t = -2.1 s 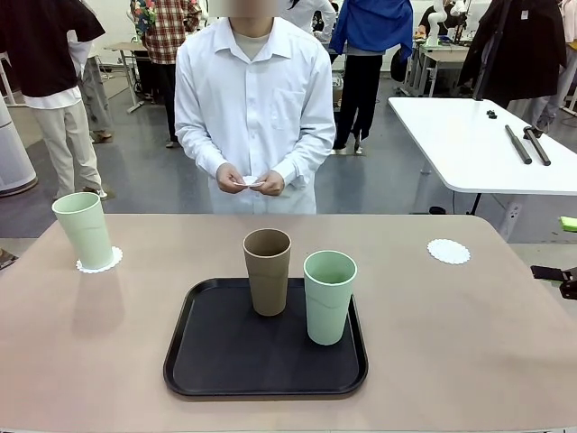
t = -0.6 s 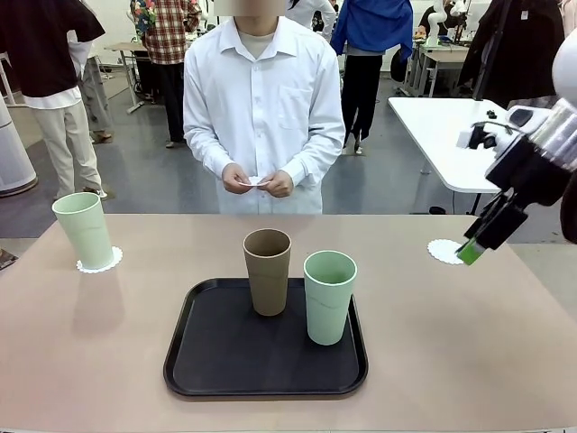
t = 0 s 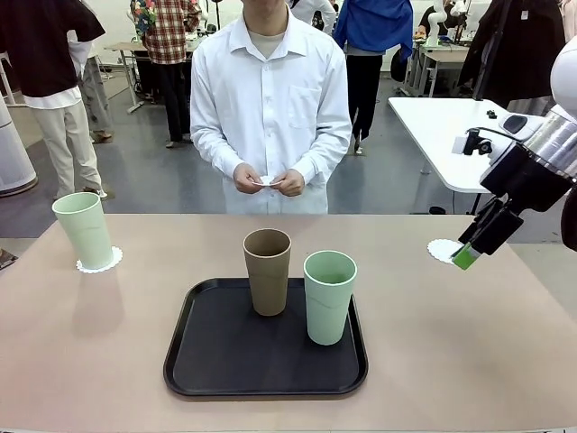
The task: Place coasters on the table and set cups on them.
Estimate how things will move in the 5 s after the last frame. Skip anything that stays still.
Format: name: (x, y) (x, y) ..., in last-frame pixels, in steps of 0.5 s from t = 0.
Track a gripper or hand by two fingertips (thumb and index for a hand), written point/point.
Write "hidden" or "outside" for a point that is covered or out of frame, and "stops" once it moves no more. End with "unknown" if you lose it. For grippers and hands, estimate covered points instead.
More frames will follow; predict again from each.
hand on the right: (273, 181)/(270, 187) (274, 181)/(272, 187) (274, 181)/(272, 187) (274, 181)/(272, 187) (274, 181)/(272, 187) (274, 181)/(272, 187) (275, 181)/(273, 186) (276, 181)/(273, 186) (276, 181)/(273, 187) (287, 194)/(287, 204) (311, 210)/(313, 222)
robot's right gripper: (465, 245)/(458, 264) (443, 207)/(448, 229) (410, 230)/(421, 251) (396, 263)/(415, 290) (399, 261)/(417, 288) (382, 257)/(406, 292) (369, 265)/(385, 294) (366, 267)/(382, 296) (360, 272)/(375, 302) (349, 275)/(362, 304) (339, 282)/(352, 311)

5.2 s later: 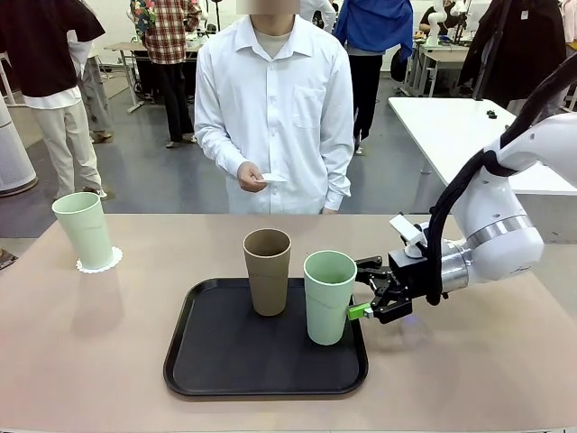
light green cup: (329, 296) (329, 296) (329, 296) (343, 267) (358, 233) (361, 213) (385, 196) (442, 182) (487, 171) (487, 171) (479, 181)
robot's right gripper: (336, 284)/(349, 313) (324, 293)/(338, 323) (313, 305)/(320, 319) (317, 293)/(330, 319) (342, 227)/(356, 250) (340, 215)/(353, 236) (383, 184)/(391, 199) (463, 177)/(465, 187) (475, 177)/(476, 187) (475, 178)/(476, 187) (470, 184)/(470, 194)

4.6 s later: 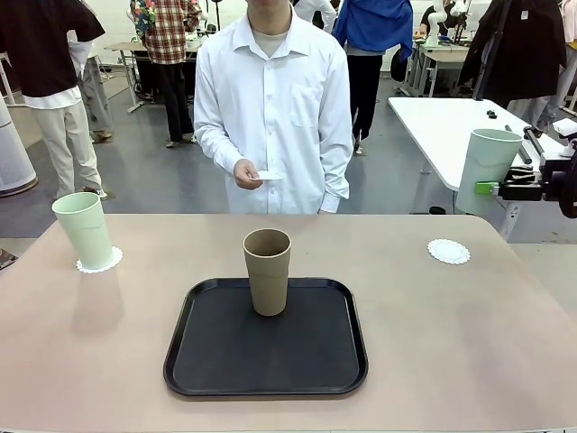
light green cup: (487, 171) (477, 183) (467, 198) (462, 210) (462, 216) (462, 218) (463, 219) stops
robot's right gripper: (475, 178)/(476, 187) (467, 188)/(467, 199) (456, 203)/(457, 215) (453, 215)/(454, 228) (451, 220)/(453, 233) (449, 220)/(451, 234) (451, 221)/(453, 235) (451, 224)/(454, 238) (450, 224)/(453, 237) (449, 224)/(453, 238) (450, 226)/(455, 241)

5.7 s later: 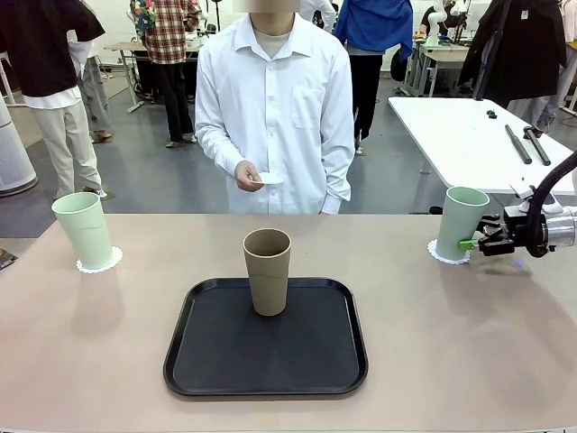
robot's right gripper: (454, 229)/(459, 245) (459, 231)/(463, 248) (483, 233)/(484, 249) (543, 210)/(525, 220) (563, 179)/(534, 188) (565, 163)/(530, 171) (550, 180)/(516, 180) (552, 175)/(518, 177) (552, 175)/(518, 177) (551, 185)/(518, 183) (548, 234)/(535, 204)

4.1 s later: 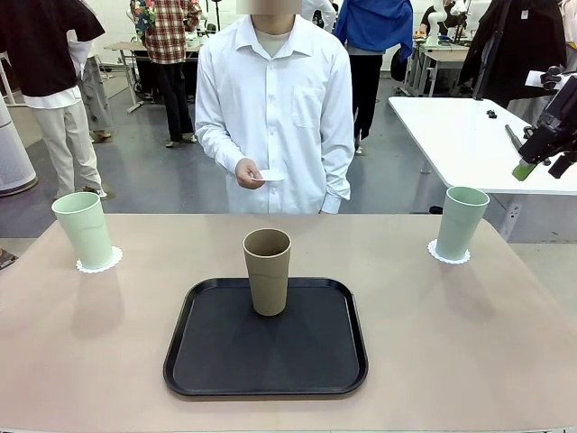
white scalloped coaster: (267, 175) (267, 175) (267, 176) (267, 176) (266, 175) (261, 178) (260, 213) (262, 242) (261, 252) stops
hand on the left: (261, 176)/(264, 182) (261, 176)/(264, 182) (261, 177)/(264, 182) (260, 177)/(264, 182) (260, 176)/(263, 182) (252, 176)/(257, 183) (252, 208)/(253, 216) (254, 230)/(248, 240) (251, 226)/(241, 236) (245, 209)/(240, 214) (237, 210)/(230, 215)
robot's right gripper: (552, 175)/(518, 177) (549, 197)/(518, 190) (552, 234)/(544, 200) (564, 246)/(567, 207) (567, 255)/(571, 217) stops

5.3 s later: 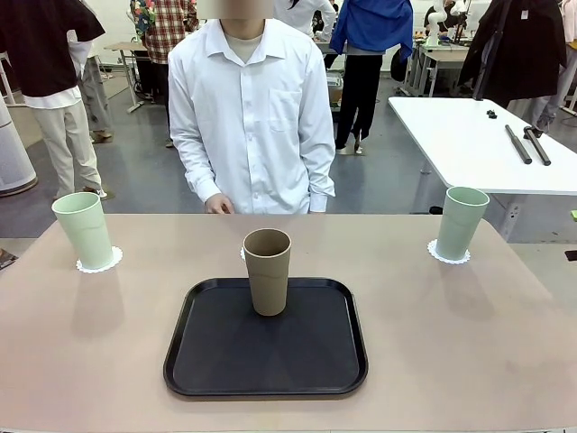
robot's right gripper: (567, 256)/(572, 218) (567, 255)/(573, 218) (548, 197)/(554, 172) (434, 178)/(427, 185) (375, 237)/(367, 260) (373, 247)/(365, 269) (371, 243)/(362, 265) (354, 221)/(343, 235) (354, 221)/(343, 235) (353, 218)/(341, 231) (353, 221)/(341, 236)

